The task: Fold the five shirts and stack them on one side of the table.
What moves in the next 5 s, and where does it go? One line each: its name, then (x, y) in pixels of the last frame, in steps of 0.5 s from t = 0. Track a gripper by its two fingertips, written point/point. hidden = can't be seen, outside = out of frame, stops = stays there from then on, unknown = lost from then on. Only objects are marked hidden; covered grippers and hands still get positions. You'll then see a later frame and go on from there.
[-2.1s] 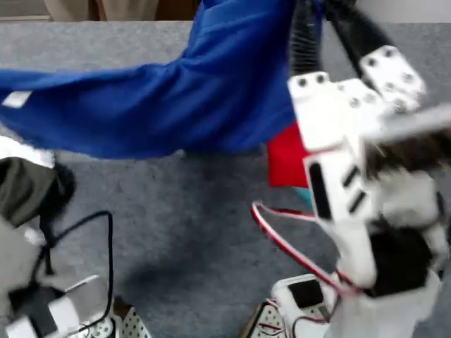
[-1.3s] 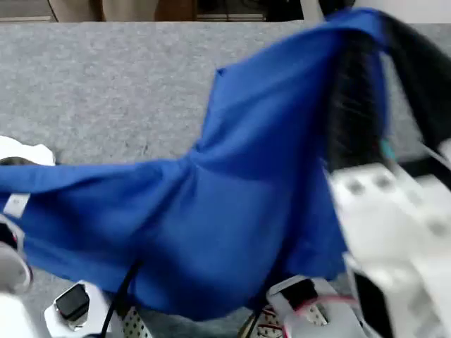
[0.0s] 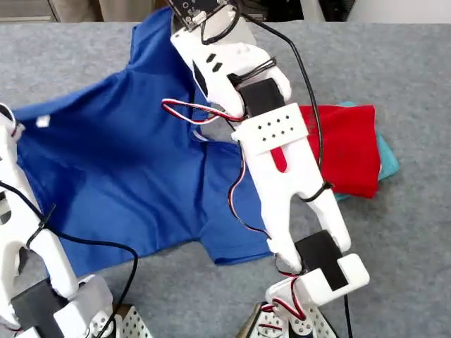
blue T-shirt with white print: (144, 156) (144, 144) (162, 116) (194, 150) (225, 183) (203, 176) (181, 169) (159, 162) (168, 175) (174, 182) (178, 190)
left gripper: (10, 121)/(13, 125) (4, 121)/(8, 125) (0, 90)/(1, 94) (0, 142)/(1, 146) (0, 194)/(1, 199) (16, 178)/(19, 182) (33, 162)/(37, 165) (49, 146)/(54, 149) (70, 174)/(75, 176) (77, 198)/(82, 199) (81, 214)/(86, 215)
right gripper: (171, 20)/(177, 17) (196, 1)/(202, 0) outside outside (416, 4)/(427, 4) (345, 12)/(354, 11) (274, 20)/(281, 18) (203, 28)/(208, 25) (228, 53)/(233, 50) (251, 68)/(255, 64) (263, 145)/(267, 142)

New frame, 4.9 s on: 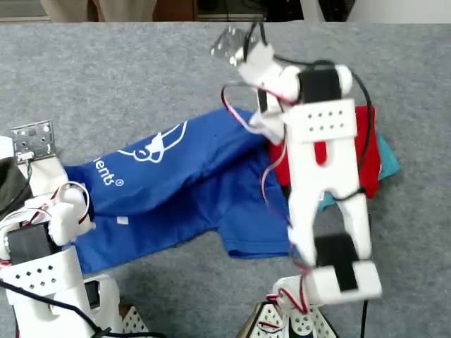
left gripper: (82, 211)/(87, 212) (76, 229)/(81, 230) (74, 246)/(80, 247) (69, 255)/(81, 257) (54, 227)/(72, 223) (57, 205)/(77, 199) (52, 197)/(71, 190) (47, 189)/(63, 181) (42, 187)/(51, 182) (34, 186)/(45, 181) (26, 179)/(42, 170)
right gripper: (261, 132)/(265, 129) (270, 196)/(273, 192) (278, 231)/(281, 226) (279, 243)/(282, 235) (256, 232)/(262, 217) (238, 238)/(244, 222) (233, 242)/(238, 227) (217, 180)/(226, 167) (219, 148)/(230, 138) (224, 137)/(235, 128) (222, 116)/(233, 106)

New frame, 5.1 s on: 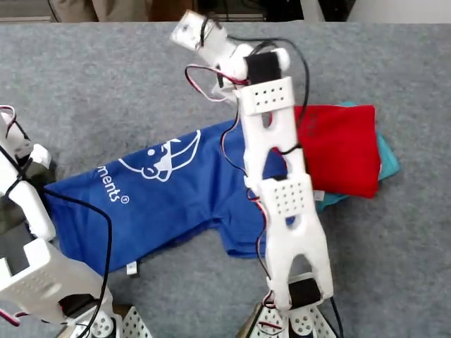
left gripper: (25, 177)/(41, 168) (30, 188)/(46, 178) (48, 212)/(63, 202) (50, 214)/(65, 204) (52, 216)/(67, 206) stops
right gripper: (221, 109)/(233, 99) (235, 132)/(244, 120) (259, 223)/(261, 208) (256, 236)/(257, 220) (253, 248)/(253, 231) (250, 257)/(250, 240) (248, 255)/(248, 238) (246, 252)/(246, 236) (245, 252)/(244, 236) (244, 253)/(242, 238) (247, 260)/(245, 249)

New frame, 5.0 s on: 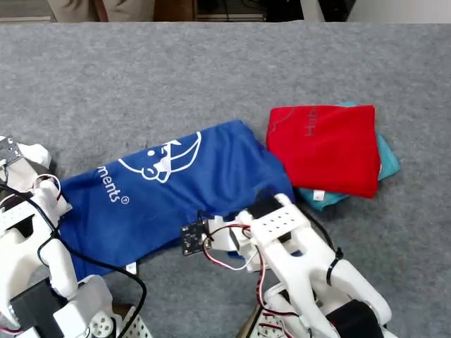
left gripper: (54, 218)/(68, 208) (54, 218)/(68, 208) (54, 218)/(68, 208) (54, 218)/(68, 208) (54, 218)/(68, 208) (54, 218)/(68, 208) (54, 218)/(68, 208) (54, 218)/(68, 208) (52, 219)/(68, 209) (50, 222)/(68, 212) (49, 228)/(69, 218)
right gripper: (247, 260)/(245, 249) (245, 257)/(244, 251) (242, 249)/(241, 244) (229, 216)/(228, 211) (216, 184)/(214, 178) (216, 173)/(213, 160) (236, 213)/(232, 198) (215, 211)/(212, 196) (220, 200)/(220, 183) (251, 190)/(252, 173) (276, 183)/(278, 166)

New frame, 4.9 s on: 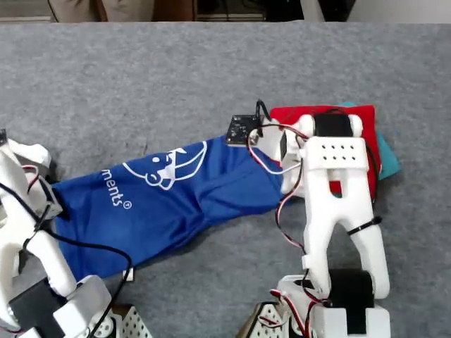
blue T-shirt with white print: (166, 197) (166, 197) (166, 197) (166, 197) (167, 197) (169, 197) (171, 198) (177, 198) (183, 198) stops
left gripper: (48, 225)/(68, 215) (54, 241)/(77, 232) (51, 244)/(75, 235) (59, 238)/(72, 233) (75, 226)/(81, 223) (102, 203)/(108, 202) (128, 181)/(134, 182) (173, 170)/(178, 173) (210, 171)/(215, 174) (209, 169)/(221, 175) (182, 156)/(201, 161)
right gripper: (276, 182)/(278, 165) (276, 184)/(278, 168) (276, 185)/(278, 168) (276, 185)/(278, 168) (275, 178)/(279, 162) (273, 159)/(281, 147) (270, 140)/(282, 132) (269, 129)/(283, 123) (269, 129)/(283, 123) (272, 128)/(286, 122) (273, 128)/(288, 122)

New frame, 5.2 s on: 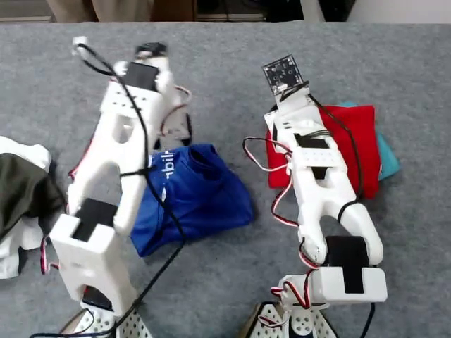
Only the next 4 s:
left gripper: (165, 147)/(185, 151) (174, 157)/(193, 162) (184, 167)/(200, 172) (193, 174)/(208, 180) (195, 170)/(212, 177) (178, 158)/(197, 160) (193, 171)/(202, 174) (209, 188)/(216, 192) (214, 188)/(227, 195)
right gripper: (273, 128)/(288, 123) (274, 128)/(288, 123) (274, 128)/(288, 123) (289, 126)/(303, 122) (298, 124)/(314, 121) stops

